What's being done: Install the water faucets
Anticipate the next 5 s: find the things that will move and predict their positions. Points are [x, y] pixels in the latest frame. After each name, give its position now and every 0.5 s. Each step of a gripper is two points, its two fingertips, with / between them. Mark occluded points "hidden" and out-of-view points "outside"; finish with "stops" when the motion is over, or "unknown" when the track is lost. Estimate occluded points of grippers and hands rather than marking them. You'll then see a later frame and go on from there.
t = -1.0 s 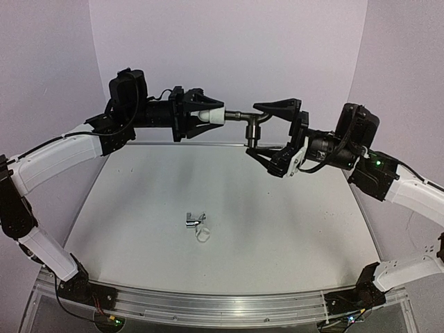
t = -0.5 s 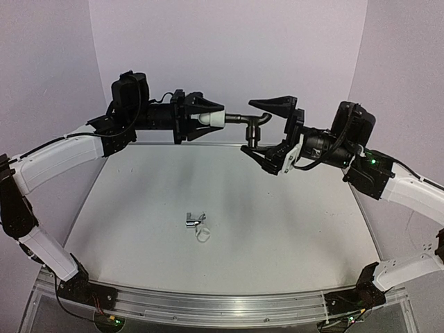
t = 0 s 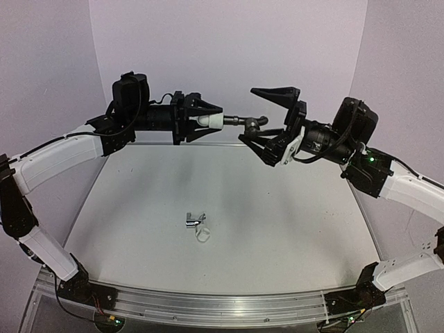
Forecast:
dark metal faucet: [250, 126] [250, 126] [248, 134] [246, 139] [246, 133] [249, 119] [250, 123] [251, 126] [253, 132] [252, 127] [246, 116]
white plastic elbow fitting: [211, 121] [211, 132] [210, 137] [208, 141] [207, 137] [208, 127] [210, 130] [211, 135] [214, 138] [214, 132] [209, 122]
left gripper: [223, 110]/[221, 130] [223, 121]/[220, 140] [222, 127]/[219, 146] [221, 131]/[216, 150] [220, 127]/[216, 147] [221, 115]/[220, 137] [222, 119]/[222, 141] [224, 123]/[223, 145] [226, 127]/[225, 148] [226, 121]/[224, 142] [220, 112]/[218, 132]
right gripper: [250, 90]/[239, 137] [254, 72]/[238, 119] [253, 71]/[239, 118] [252, 76]/[240, 122] [253, 93]/[245, 136] [256, 125]/[256, 162] [250, 121]/[248, 148] [243, 120]/[242, 141] [241, 124]/[241, 136] [241, 118]/[241, 131] [245, 117]/[244, 138]

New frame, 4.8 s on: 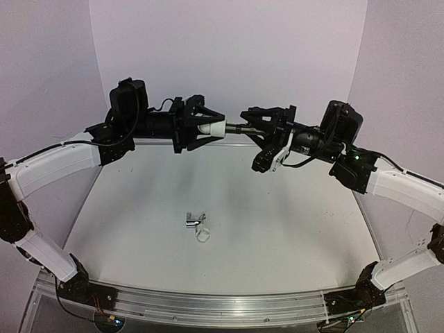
dark metal faucet: [251, 123] [240, 107] [234, 106] [239, 121] [246, 127] [246, 132] [248, 134] [258, 153] [266, 178] [268, 191] [269, 196]
white plastic elbow fitting: [213, 128] [205, 116] [202, 116] [208, 126] [215, 129] [217, 133] [218, 134] [233, 149] [246, 171] [247, 184] [248, 188]
left gripper: [225, 117]/[223, 137] [215, 106]/[213, 125] [211, 107]/[206, 123] [218, 118]/[210, 134] [225, 122]/[216, 137] [225, 125]/[216, 140] [226, 118]/[214, 141] [199, 120]/[183, 147] [164, 133]/[146, 162] [157, 149]/[137, 177] [166, 161]/[142, 184]
right gripper: [241, 114]/[241, 128] [250, 119]/[248, 148] [256, 108]/[253, 147] [248, 99]/[246, 136] [233, 119]/[233, 146] [231, 126]/[230, 142] [232, 129]/[231, 143] [245, 147]/[242, 156] [256, 171]/[251, 177] [256, 185]/[251, 191] [258, 185]/[251, 193]

